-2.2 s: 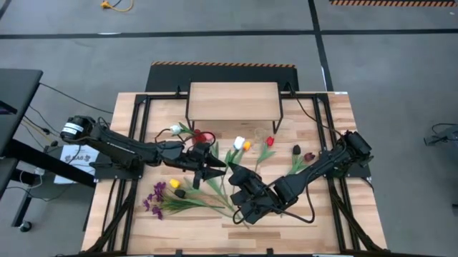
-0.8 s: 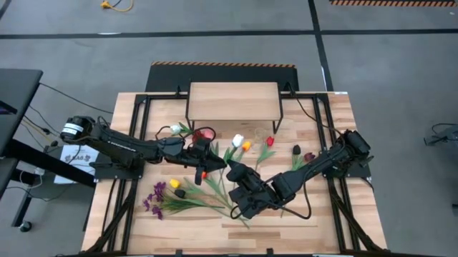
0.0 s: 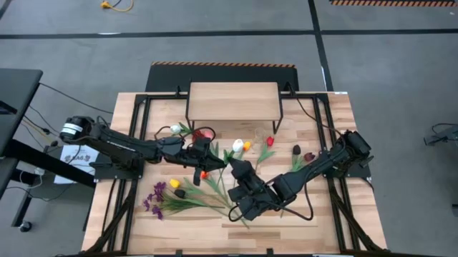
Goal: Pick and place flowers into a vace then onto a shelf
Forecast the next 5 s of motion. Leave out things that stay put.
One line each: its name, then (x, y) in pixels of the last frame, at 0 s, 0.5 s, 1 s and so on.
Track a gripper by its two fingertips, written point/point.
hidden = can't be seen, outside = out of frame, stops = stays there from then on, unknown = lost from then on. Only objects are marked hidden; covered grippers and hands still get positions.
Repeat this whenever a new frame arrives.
white tulip: (229, 158) (217, 152) (204, 145) (195, 139) (198, 140) (200, 139) (199, 129) (200, 124) stops
robot's left gripper: (227, 165)/(227, 165) (217, 154)/(217, 154) (198, 141)/(198, 141) (198, 144)/(198, 144) (192, 143)/(192, 143) (203, 139)/(203, 139) (201, 127)/(201, 127) (201, 124)/(201, 124) stops
robot's right gripper: (230, 161)/(228, 158) (236, 166)/(236, 162) (237, 168)/(240, 163) (247, 162)/(252, 156) (258, 157)/(263, 153) (257, 149)/(263, 145) (256, 153)/(261, 149) stops

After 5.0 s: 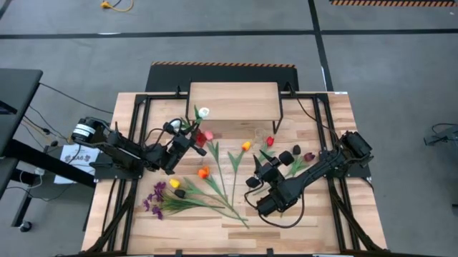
white tulip: (198, 122) (199, 133) (207, 163) stops
robot's left gripper: (199, 122)/(199, 122) (193, 121)/(199, 125) (194, 126)/(201, 131) (189, 151)/(194, 158) (177, 171)/(181, 179) (168, 187)/(171, 197) (150, 238)/(145, 251) (192, 204)/(190, 214) (189, 176)/(192, 184) (191, 170)/(194, 177) (191, 170)/(194, 177)
robot's right gripper: (254, 154)/(260, 150) (254, 154)/(260, 150) (254, 155)/(259, 151) (253, 157)/(258, 153) (253, 161)/(257, 157) (252, 163)/(256, 159) (250, 166)/(254, 161) (248, 170)/(252, 165) (248, 168)/(251, 163) stops

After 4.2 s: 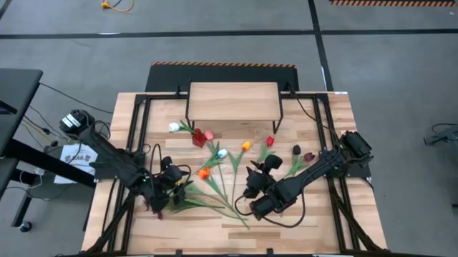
white tulip: (207, 163) (207, 163) (207, 163) (207, 163) (211, 165) (216, 171) (210, 169) (204, 155) (201, 150) stops
robot's left gripper: (191, 173)/(194, 180) (191, 170)/(194, 177) (191, 170)/(194, 176) (192, 174)/(193, 176) (196, 174)/(196, 175) (200, 180)/(200, 180) (195, 168)/(195, 168) (192, 164)/(192, 164) stops
robot's right gripper: (248, 166)/(251, 161) (247, 166)/(251, 160) (247, 166)/(251, 160) (247, 166)/(250, 161) (245, 165)/(249, 160) (239, 166)/(243, 161) (221, 187)/(224, 180) (216, 190)/(219, 182) (201, 176)/(203, 169) (196, 162)/(198, 155) (195, 158)/(196, 152)

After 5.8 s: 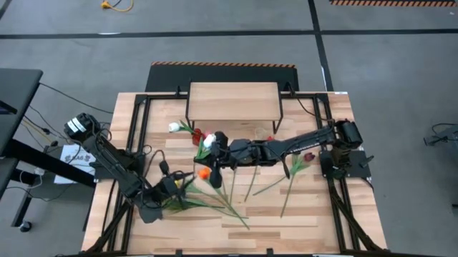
white tulip: (200, 155) (200, 158) (205, 141) (206, 131) (206, 125) (205, 124) (204, 126) (202, 135) stops
robot's left gripper: (195, 174)/(197, 177) (185, 165)/(188, 174) (177, 155)/(180, 164) (177, 155)/(180, 164) (177, 155)/(180, 164) (178, 157)/(181, 165) (179, 157)/(181, 166) (179, 157)/(181, 166) (179, 157)/(181, 166) (178, 167)/(179, 176) (174, 194)/(172, 205)
robot's right gripper: (194, 157)/(194, 157) (196, 163)/(196, 163) (200, 138)/(200, 138) (202, 122)/(202, 122) (202, 121)/(202, 121) (201, 121)/(201, 121) (200, 125)/(203, 121) (199, 136)/(202, 128) (202, 143)/(206, 132) (213, 160)/(215, 148) (228, 177)/(232, 165)

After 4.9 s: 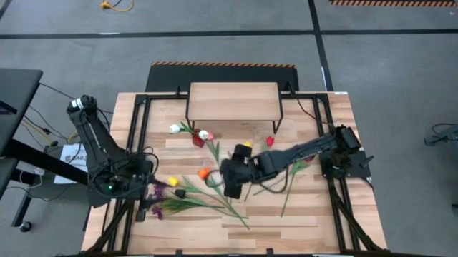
robot's left gripper: (173, 188)/(172, 199) (167, 200)/(162, 210) (166, 194)/(161, 203) (167, 195)/(162, 204) stops
robot's right gripper: (224, 177)/(228, 164) (239, 185)/(246, 173) (261, 177)/(271, 167) (268, 179)/(277, 172) (253, 175)/(262, 167) (251, 166)/(261, 162) (258, 160)/(269, 158) (256, 158)/(266, 157) (257, 162)/(268, 160) (261, 163)/(267, 162) (264, 165)/(264, 165)

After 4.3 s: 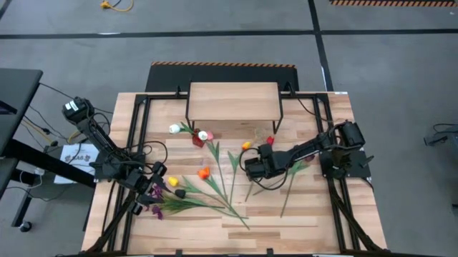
red tulip: (260, 163) (262, 164) (263, 164) (265, 164) (270, 164) (262, 166) (244, 173) (225, 182) (223, 181) stops
robot's left gripper: (170, 193)/(165, 202) (170, 193)/(164, 203) (170, 193)/(165, 203) (170, 193)/(165, 202) (170, 193)/(165, 202) (170, 193)/(165, 202) (170, 193)/(164, 203) (178, 186)/(173, 194) (202, 185)/(200, 195) (215, 183)/(213, 193) (220, 178)/(218, 188)
robot's right gripper: (258, 163)/(267, 161) (263, 164)/(265, 164) (264, 166)/(264, 166) (265, 166)/(266, 166) (273, 165)/(273, 165) (260, 167)/(260, 167) (240, 177)/(240, 177) (223, 182)/(223, 182) (221, 182)/(221, 181) stops

